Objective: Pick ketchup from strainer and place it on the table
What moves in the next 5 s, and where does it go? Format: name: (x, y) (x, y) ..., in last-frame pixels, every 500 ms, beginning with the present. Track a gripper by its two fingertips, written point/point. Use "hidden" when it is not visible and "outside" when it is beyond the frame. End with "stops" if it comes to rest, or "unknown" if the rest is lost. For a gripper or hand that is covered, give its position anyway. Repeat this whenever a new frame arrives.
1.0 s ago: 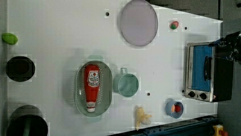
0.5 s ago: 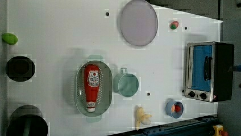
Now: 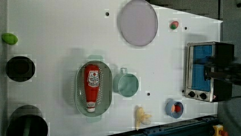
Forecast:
red ketchup bottle: (92, 86) (92, 86) (92, 86) (92, 86) (92, 86) (93, 86) (98, 87) (104, 89) (120, 88) (147, 74) (187, 59)
robot gripper: (194, 61)/(199, 60) (127, 90)/(131, 89) (100, 100)/(103, 98) (93, 91)/(97, 90) (87, 88)/(93, 87) (89, 84)/(94, 84) (92, 85)/(97, 85) (97, 86)/(101, 85) (113, 84)/(117, 83) (140, 69)/(144, 68) (179, 54)/(184, 54)

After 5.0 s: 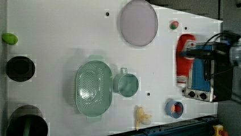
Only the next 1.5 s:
red ketchup bottle: (185, 59) (201, 63) (177, 70) (156, 75)
robot gripper: (178, 54)/(182, 54) (196, 58)/(200, 57) (175, 65)/(179, 63) (156, 70)/(160, 69)

